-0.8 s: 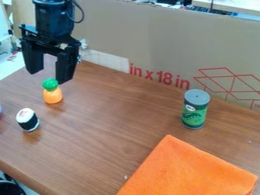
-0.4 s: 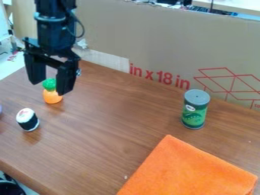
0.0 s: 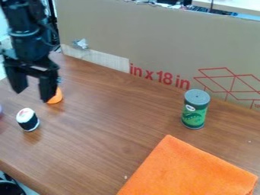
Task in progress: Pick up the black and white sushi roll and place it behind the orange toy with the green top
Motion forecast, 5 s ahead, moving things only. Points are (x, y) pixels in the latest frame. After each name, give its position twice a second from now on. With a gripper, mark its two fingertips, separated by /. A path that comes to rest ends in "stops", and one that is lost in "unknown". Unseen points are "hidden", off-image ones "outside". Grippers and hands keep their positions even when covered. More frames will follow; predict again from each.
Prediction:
black and white sushi roll: (28, 120) (28, 120) (28, 120) (27, 120) (26, 120) (27, 103) (35, 80) (43, 58) (52, 64) (55, 67) (58, 69)
black robot gripper: (21, 92)/(46, 101) (8, 104)/(34, 111) (10, 114)/(35, 120) (12, 125)/(35, 128) (17, 127)/(36, 129) (20, 110)/(37, 113) (29, 87)/(44, 90) (37, 65)/(52, 67) (46, 71)/(61, 72) (48, 73)/(64, 74) (48, 73)/(66, 74)

